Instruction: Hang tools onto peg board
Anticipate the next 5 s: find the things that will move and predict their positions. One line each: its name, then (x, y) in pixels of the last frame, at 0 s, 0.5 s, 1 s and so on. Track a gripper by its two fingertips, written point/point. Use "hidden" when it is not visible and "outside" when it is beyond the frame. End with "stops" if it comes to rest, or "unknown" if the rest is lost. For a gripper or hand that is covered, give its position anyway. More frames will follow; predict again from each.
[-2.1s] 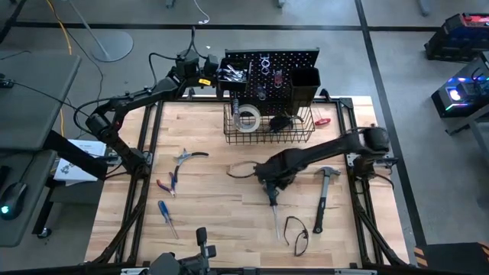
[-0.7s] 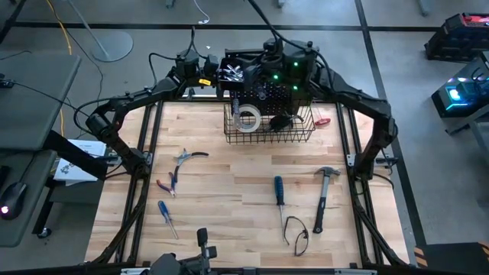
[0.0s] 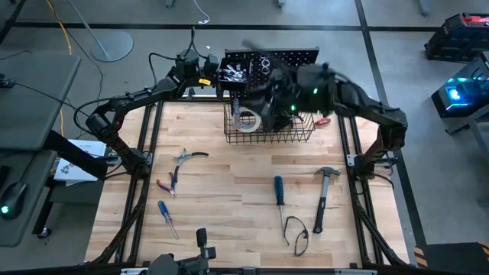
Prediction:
black-handled pliers: (186, 161) (186, 161) (186, 161) (186, 161) (186, 161) (186, 161) (186, 161) (186, 161) (186, 161) (191, 163) (198, 166)
robot's left gripper: (239, 74)/(240, 78) (237, 71)/(239, 76) (233, 69)/(235, 77) (226, 69)/(229, 77) (214, 73)/(218, 81) (193, 124)/(197, 132) (189, 141)/(190, 152) (192, 148)/(191, 159) (193, 150)/(192, 159) (193, 154)/(193, 155) (194, 145)/(194, 145)
robot's right gripper: (242, 100)/(246, 92) (245, 109)/(251, 100) (245, 109)/(251, 100) (245, 108)/(251, 98) (249, 107)/(255, 97) (260, 99)/(266, 90) (265, 98)/(270, 87) stops

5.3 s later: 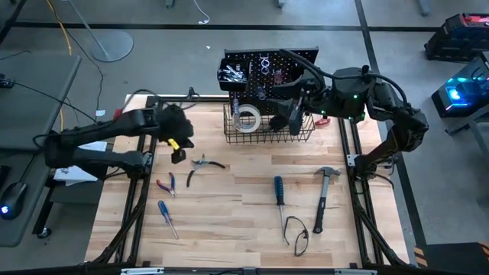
black-handled pliers: (202, 167) (202, 167) (202, 167) (201, 165) (208, 162) (214, 160) stops
robot's left gripper: (192, 146)/(192, 146) (197, 151)/(199, 160) (199, 153)/(201, 165) (198, 160)/(199, 164) (199, 154)/(200, 154) (199, 149)/(199, 149) (209, 150)/(205, 159) (210, 153)/(206, 160) (205, 159)/(205, 159) (201, 159)/(201, 160) (200, 158)/(200, 158)
robot's right gripper: (267, 101)/(272, 90) (267, 104)/(273, 94) (268, 105)/(273, 95) (268, 106)/(274, 96) (272, 105)/(277, 94) (271, 105)/(277, 95) (271, 108)/(275, 99) (271, 111)/(275, 101) (270, 114)/(274, 104) (270, 114)/(274, 104) (255, 139)/(258, 128)

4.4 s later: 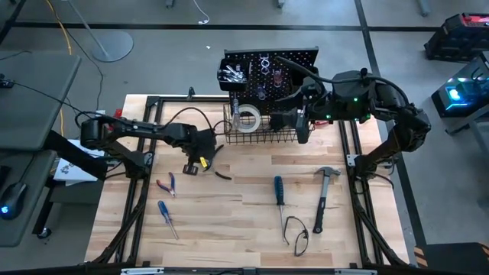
black-handled pliers: (216, 163) (216, 163) (216, 163) (220, 168) (222, 181) (226, 187) (229, 188) (230, 189) (233, 192) (230, 194) (229, 199)
robot's left gripper: (201, 160)/(201, 160) (198, 161)/(198, 161) (205, 152)/(205, 152) (207, 157)/(207, 157) (226, 189)/(226, 189) (213, 188)/(213, 188) (206, 174)/(206, 174) (206, 174)/(206, 174) (209, 169)/(209, 169) (204, 151)/(204, 151) (206, 160)/(207, 165)
robot's right gripper: (270, 114)/(274, 104) (259, 132)/(262, 122) (256, 138)/(258, 135) (271, 151)/(271, 151) (263, 181)/(263, 181) (239, 199)/(241, 192) (234, 198)/(234, 187) (239, 199)/(239, 195) (245, 197)/(245, 197) (235, 190)/(235, 189) (238, 188)/(238, 187)

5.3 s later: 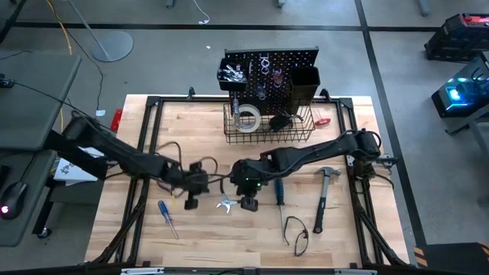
black-handled pliers: (229, 199) (233, 200) (240, 198) (245, 196) (247, 194) (248, 192) (247, 191) (246, 191) (246, 191) (247, 190) (250, 189)
large blue and black screwdriver: (280, 202) (280, 202) (280, 202) (280, 202) (280, 202) (280, 202) (285, 203) (289, 205) (294, 207) stops
robot's left gripper: (208, 191)/(208, 191) (220, 203)/(220, 203) (231, 203)/(231, 203) (244, 192)/(244, 192) (241, 192)/(241, 192) (244, 187)/(244, 187) (237, 176)/(237, 176) (216, 151)/(216, 151) (217, 156)/(217, 156) (238, 186)/(238, 186) (243, 196)/(243, 196)
robot's right gripper: (238, 195)/(238, 194) (249, 207)/(249, 207) (249, 204)/(249, 195) (249, 206)/(249, 195) (260, 201)/(260, 191) (264, 198)/(262, 190) (264, 196)/(264, 195) (259, 189)/(259, 189) (255, 191)/(255, 190) (262, 192)/(262, 192) (267, 191)/(267, 191)

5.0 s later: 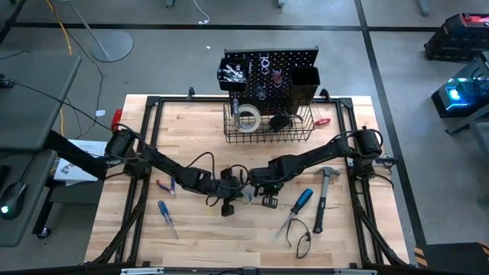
black-handled pliers: (250, 189) (253, 189) (256, 189) (256, 189) (249, 186) (241, 183) (231, 167) (216, 131) (227, 112) (249, 77) (298, 66)
robot's left gripper: (243, 196)/(243, 196) (241, 192)/(241, 192) (241, 196)/(241, 196) (241, 195)/(241, 195) (242, 194)/(242, 194) (229, 173)/(229, 173) (194, 127)/(194, 127) (203, 103)/(203, 103) (231, 118)/(231, 118) (216, 96)/(216, 96) (213, 93)/(213, 93)
robot's right gripper: (267, 191)/(267, 191) (280, 187)/(280, 186) (280, 190)/(280, 188) (275, 191)/(273, 179) (277, 190)/(276, 189) (271, 194)/(271, 193) (246, 188)/(246, 187) (228, 157)/(228, 156) (225, 144)/(225, 143) (250, 108)/(250, 107) (294, 96)/(294, 95)

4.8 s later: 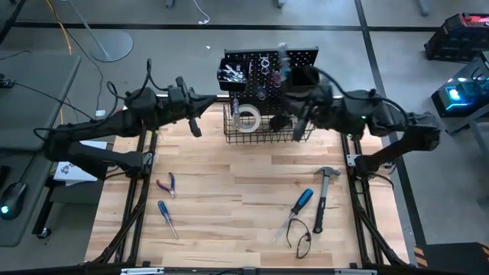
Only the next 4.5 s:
black-handled pliers: (285, 69) (317, 61) (308, 66) (304, 78) (267, 138) (238, 166) (231, 167) (230, 167) (229, 165) (218, 158)
robot's left gripper: (217, 96)/(217, 96) (210, 87)/(210, 87) (217, 77)/(217, 77) (210, 73)/(210, 73) (205, 115)/(205, 115) (218, 146)/(217, 152) (222, 171)/(222, 173) (221, 174)/(222, 176) (219, 174)/(219, 174) (202, 173)/(202, 173)
robot's right gripper: (279, 97)/(279, 96) (306, 87)/(307, 86) (294, 84)/(295, 83) (307, 102)/(307, 101) (277, 152)/(277, 151) (257, 173)/(257, 173) (249, 169)/(248, 168) (248, 167)/(248, 166) (247, 162)/(244, 154) (263, 164)/(263, 150)

